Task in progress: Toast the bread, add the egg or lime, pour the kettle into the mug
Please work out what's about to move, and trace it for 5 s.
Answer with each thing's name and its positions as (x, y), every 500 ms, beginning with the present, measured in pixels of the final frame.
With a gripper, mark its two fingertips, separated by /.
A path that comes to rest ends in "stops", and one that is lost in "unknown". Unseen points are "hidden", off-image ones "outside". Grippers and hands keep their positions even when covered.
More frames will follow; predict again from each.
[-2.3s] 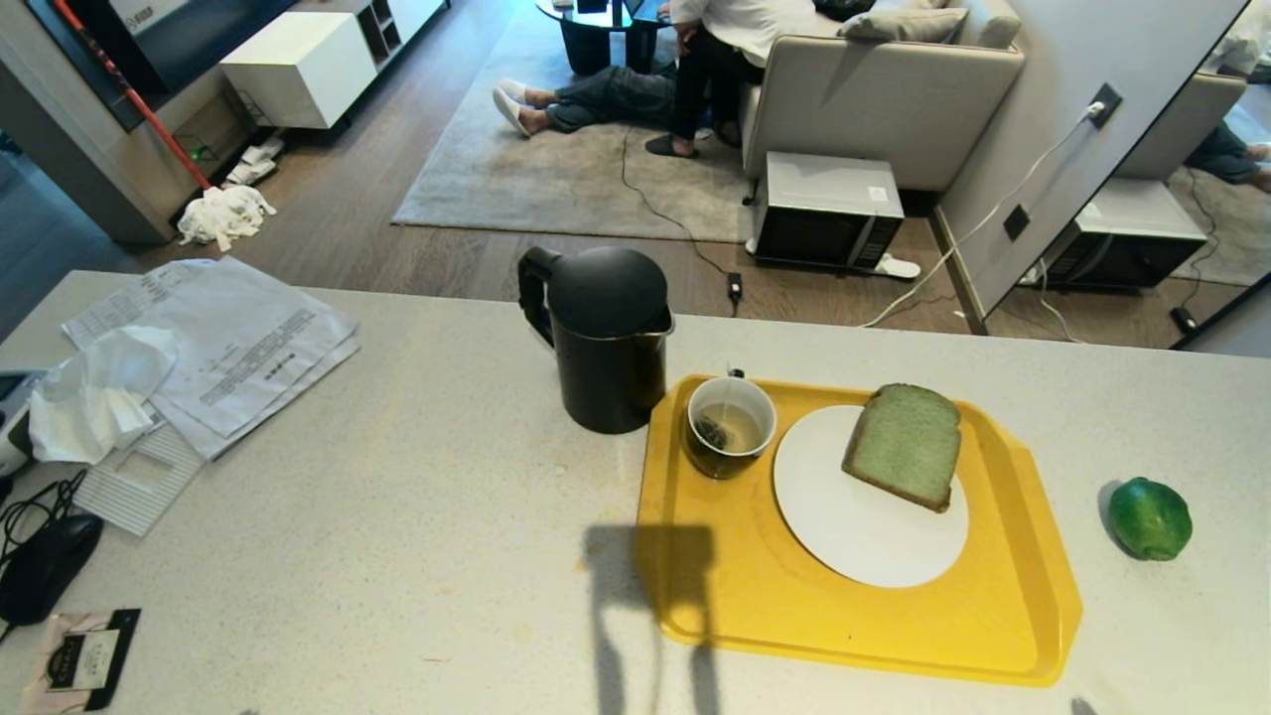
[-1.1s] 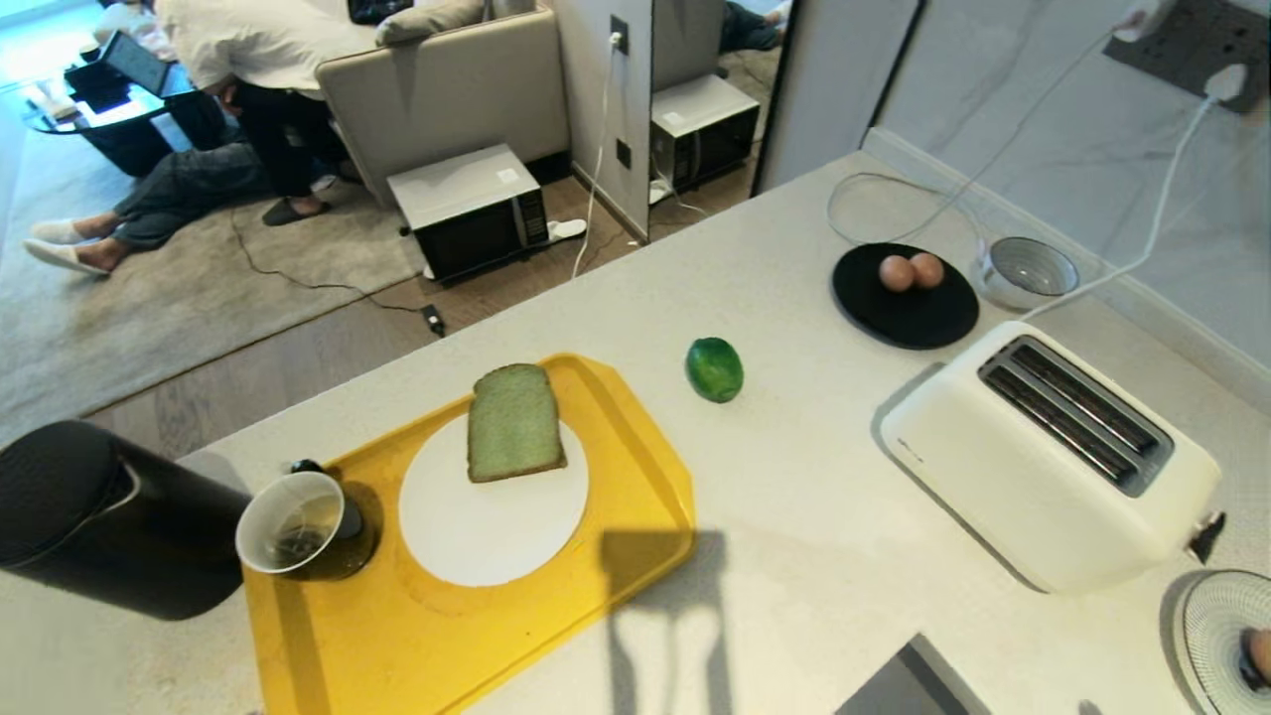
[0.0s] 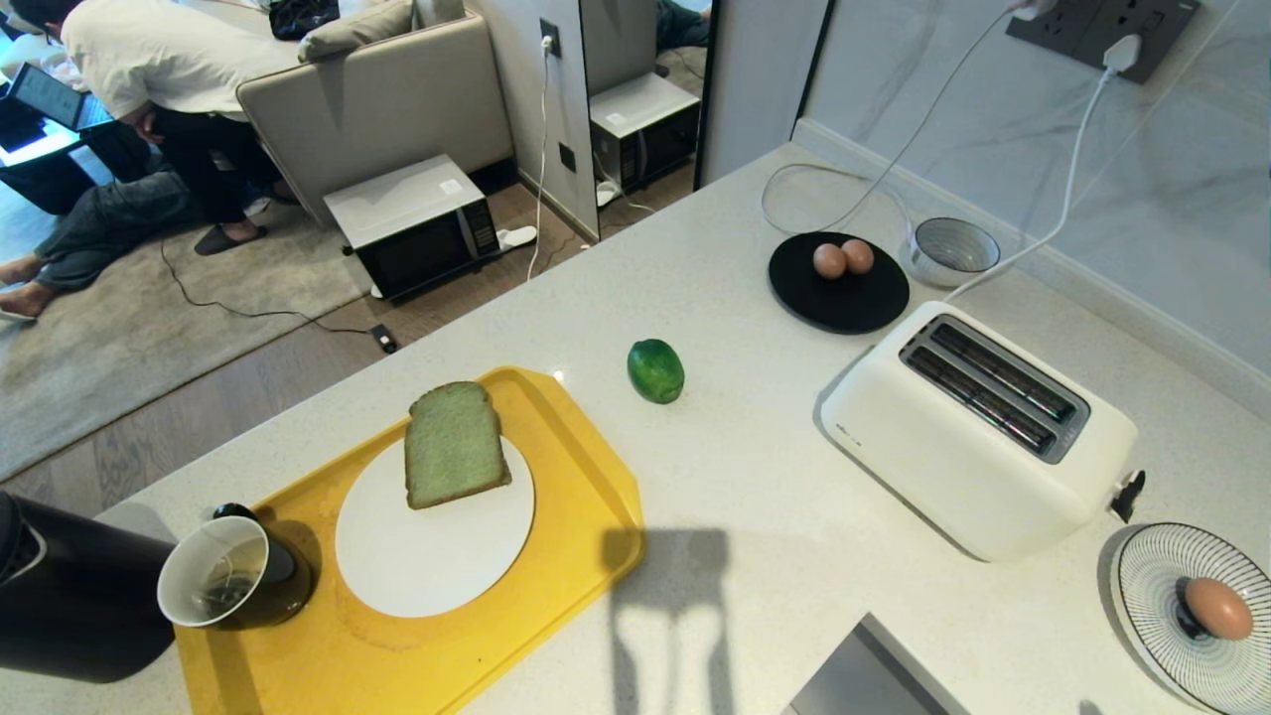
brown egg: (1217, 608) (1191, 564) (1164, 524) (1138, 508) (968, 424) (941, 415) (941, 415) (941, 415) (941, 415) (947, 427) (957, 447)
striped plate: (1201, 620) (1179, 575) (1156, 534) (1132, 517) (965, 436) (939, 427) (939, 427) (939, 427) (939, 427) (945, 439) (955, 459)

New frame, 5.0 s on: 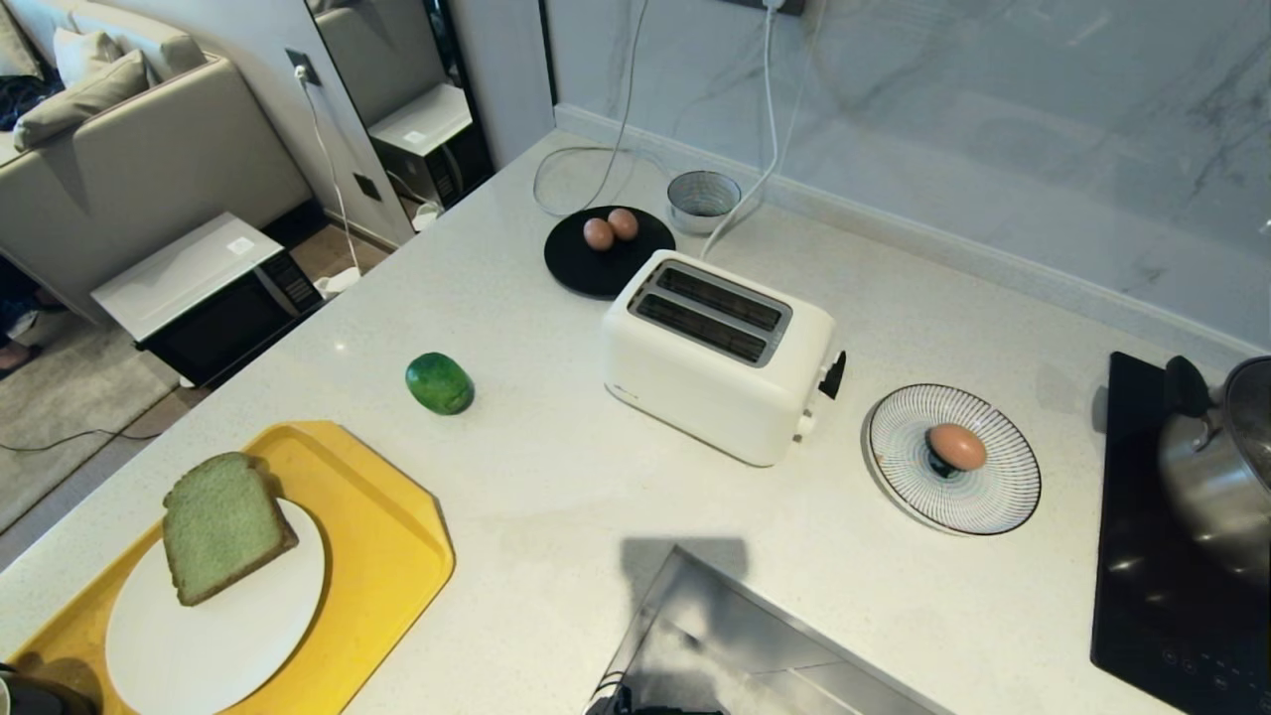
robot's right gripper: outside outside (1249, 595)/(1251, 594) (1114, 542)/(1116, 540) (1049, 508)/(1060, 494) (1003, 491)/(1047, 453) (1030, 507)/(1088, 462) (1022, 496)/(1083, 446) (1002, 497)/(1056, 441) (979, 487)/(1028, 433) (963, 480)/(1011, 428)

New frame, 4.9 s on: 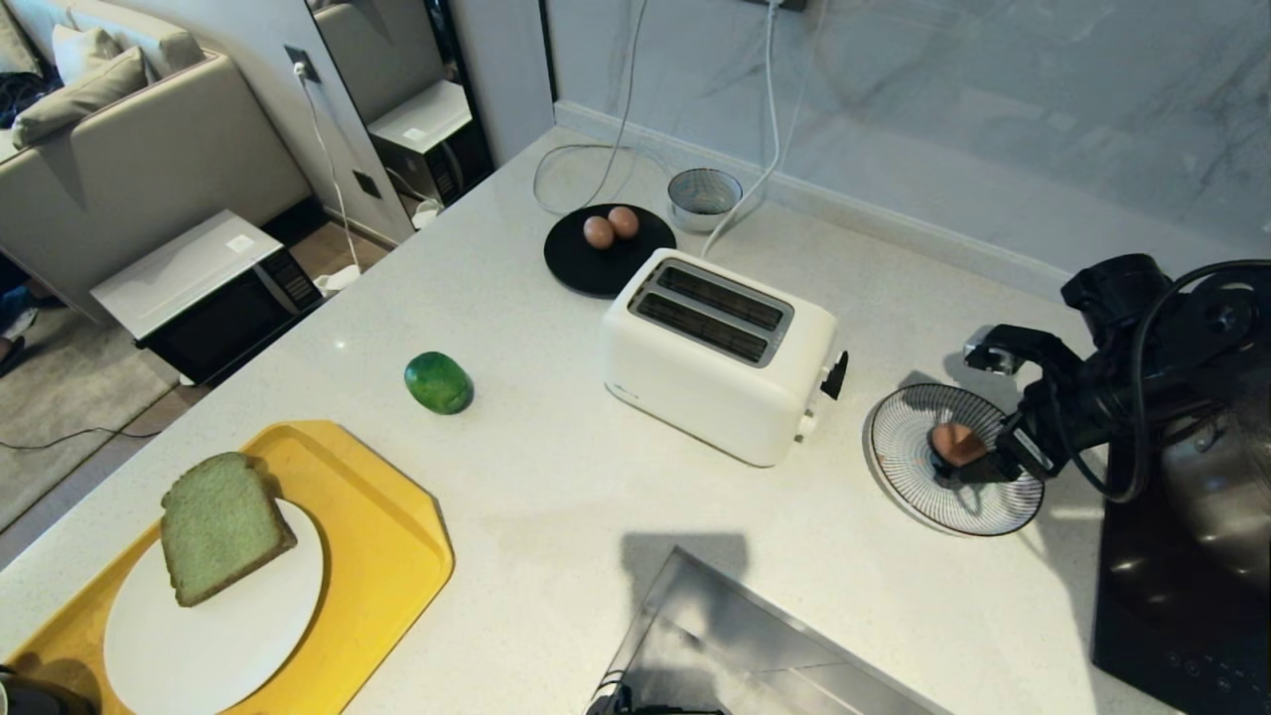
brown egg: (957, 447) (957, 447) (957, 447) (957, 447) (957, 447) (957, 447) (957, 447) (957, 447) (959, 445) (964, 439) (979, 424)
robot's right gripper: (967, 480)/(1015, 427) (957, 484)/(1004, 432) (954, 488)/(1001, 435) (944, 481)/(992, 429) (939, 476)/(990, 427) (937, 470)/(989, 422) (936, 471)/(988, 423) (936, 473)/(988, 425) (945, 466)/(981, 432) (953, 458)/(974, 438) (960, 442)/(983, 422)

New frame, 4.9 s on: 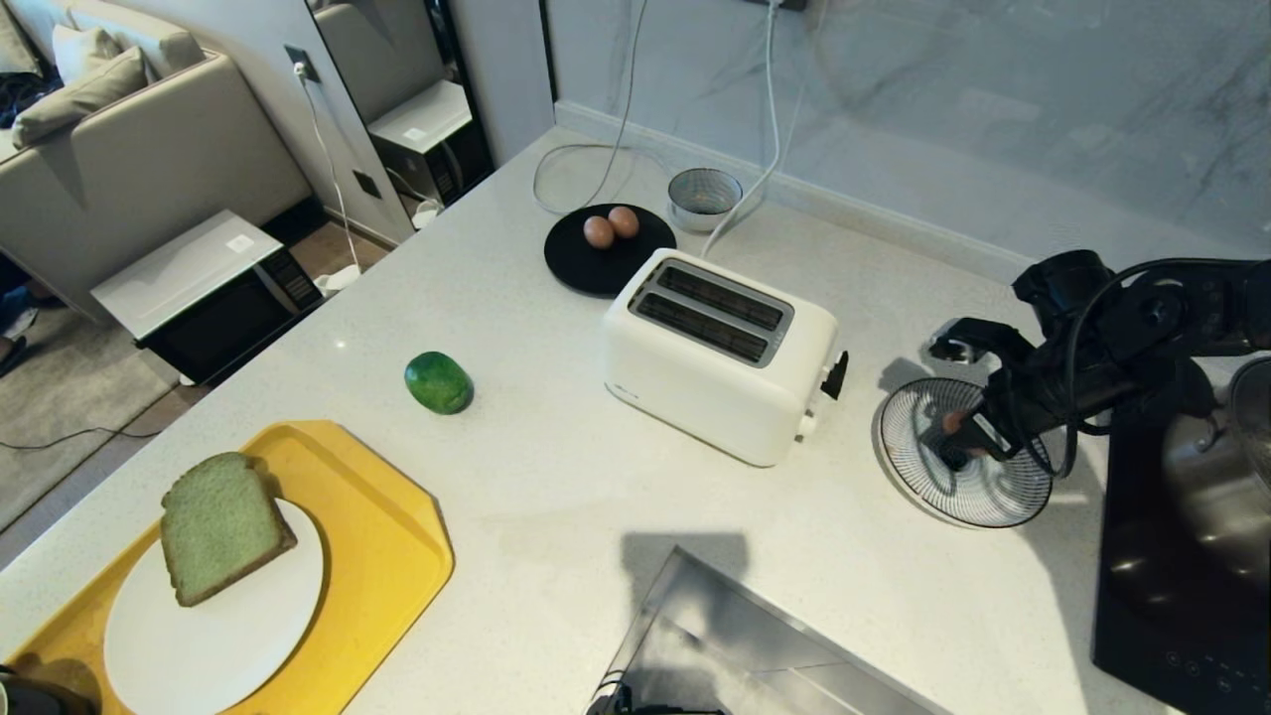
brown egg: (969, 433) (1044, 368) (1160, 312) hidden hidden hidden hidden hidden hidden (1229, 328) (1052, 345)
striped plate: (965, 453) (965, 453) (965, 453) (965, 453) (965, 453) (1025, 477) (1186, 576) hidden hidden hidden hidden
robot's right gripper: (958, 446)/(980, 426) (992, 387)/(1022, 368) (1116, 329)/(1158, 306) outside outside outside outside outside outside (1196, 358)/(1253, 328) (1018, 372)/(1054, 332)

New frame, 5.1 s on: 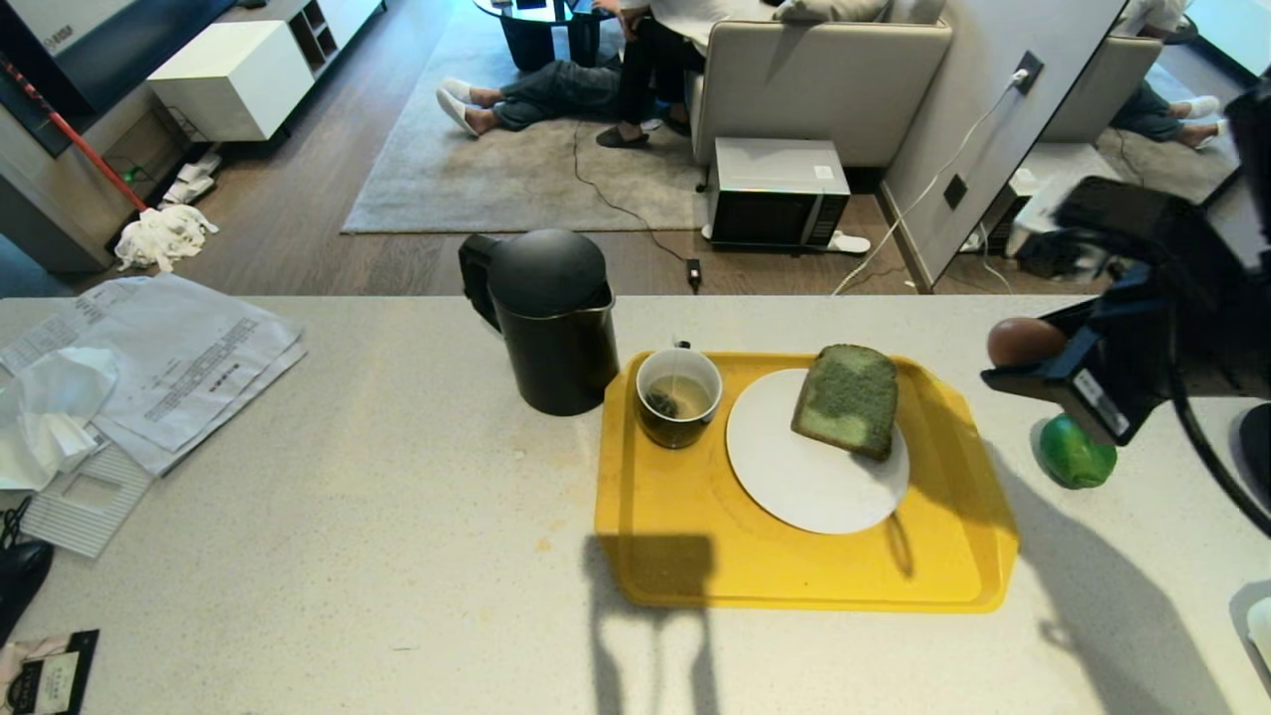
brown egg: (1027, 348) (957, 387) (887, 426) (822, 463) (814, 465) stops
robot's right gripper: (999, 379)/(1034, 339) (880, 432)/(903, 393) (821, 468)/(838, 432) (819, 484)/(835, 449) (814, 491)/(829, 457) (806, 495)/(823, 452) (802, 497)/(831, 429) (855, 434)/(910, 347) (1091, 326)/(1159, 281) outside outside

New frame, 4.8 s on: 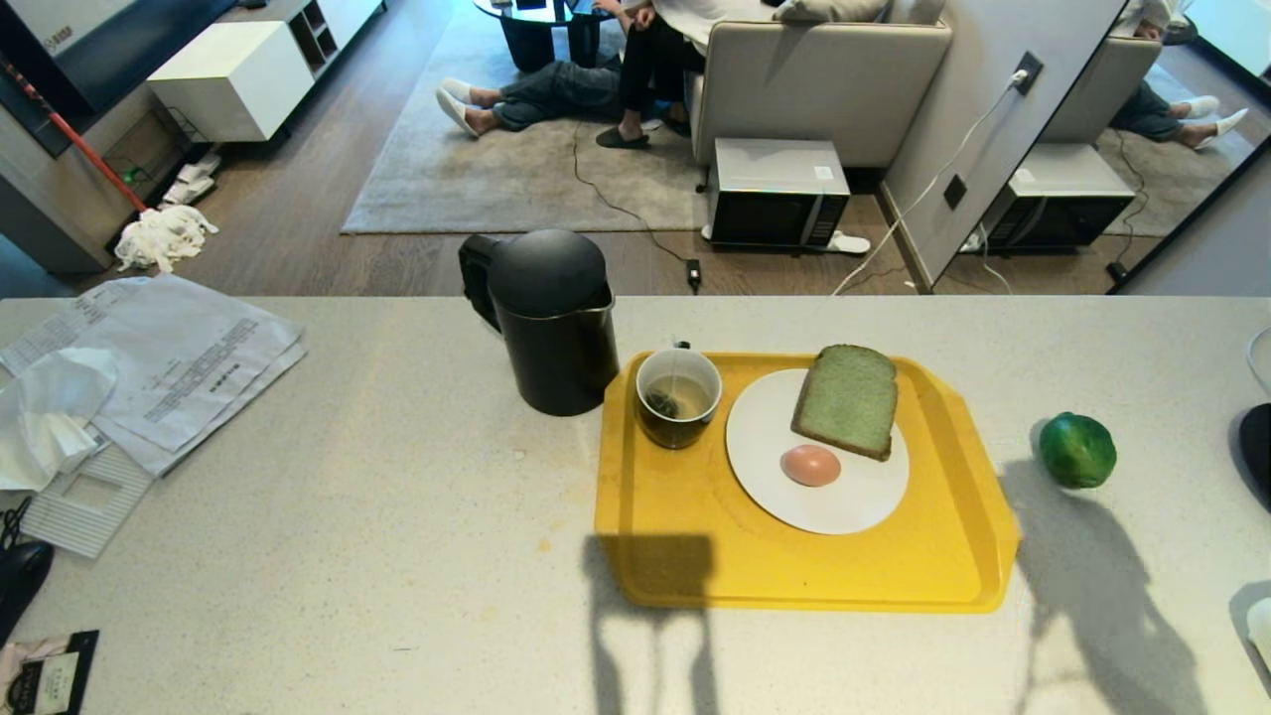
robot's left gripper: outside outside outside outside outside outside outside outside outside outside (60, 284)/(63, 284)

